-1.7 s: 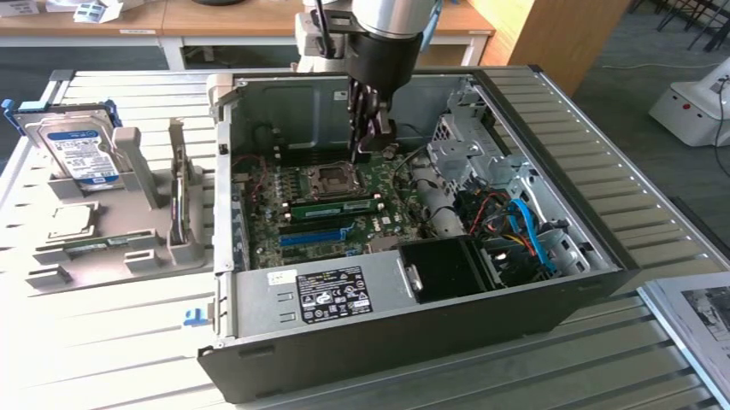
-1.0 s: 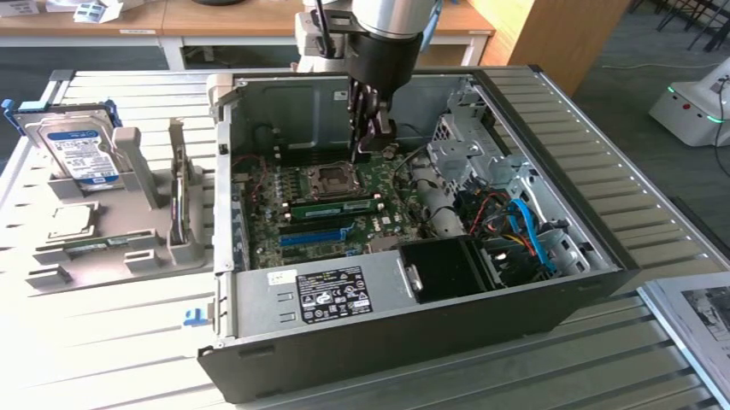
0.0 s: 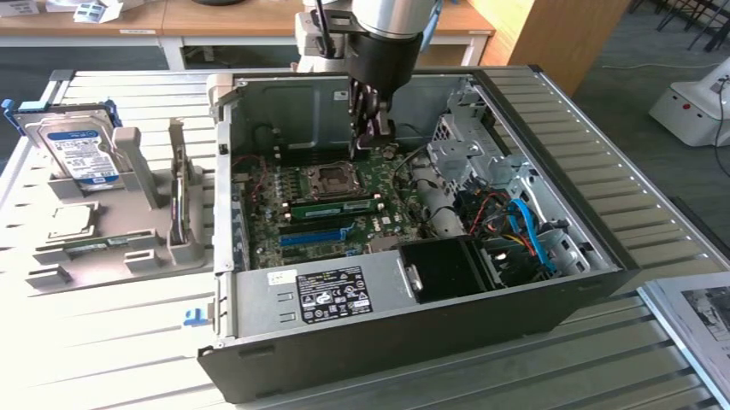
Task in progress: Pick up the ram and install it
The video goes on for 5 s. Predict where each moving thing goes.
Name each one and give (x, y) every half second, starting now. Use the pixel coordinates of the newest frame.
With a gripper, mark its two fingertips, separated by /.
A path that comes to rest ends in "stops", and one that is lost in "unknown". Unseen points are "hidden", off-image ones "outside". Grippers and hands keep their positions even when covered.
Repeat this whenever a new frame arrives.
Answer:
black robot gripper: (358, 159)/(357, 155) (358, 159)/(357, 154) (358, 158)/(357, 154) (358, 158)/(357, 154) (359, 158)/(358, 154) (360, 158)/(358, 154) (360, 158)/(359, 154) (360, 158)/(359, 154) (364, 158)/(363, 154) (369, 158)/(368, 154) (375, 158)/(373, 153)

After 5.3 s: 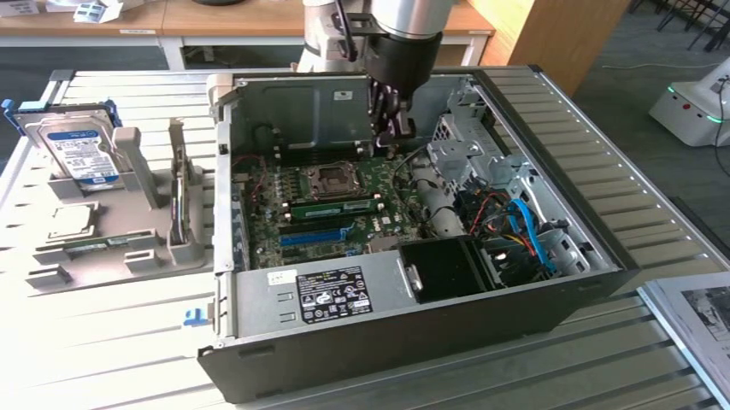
black robot gripper: (378, 157)/(376, 153) (381, 157)/(380, 153) (382, 157)/(381, 153) (382, 158)/(381, 154) (382, 160)/(381, 155) (381, 162)/(380, 158) (380, 166)/(379, 162) (380, 170)/(379, 166) (379, 173)/(378, 168) (379, 176)/(378, 172) (379, 180)/(378, 175)

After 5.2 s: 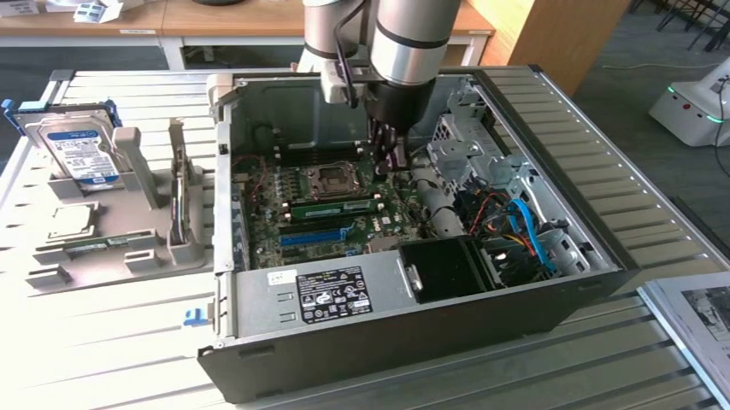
black robot gripper: (379, 181)/(378, 177) (378, 184)/(377, 180) (378, 187)/(376, 183) (377, 189)/(376, 185) (377, 192)/(376, 187) stops

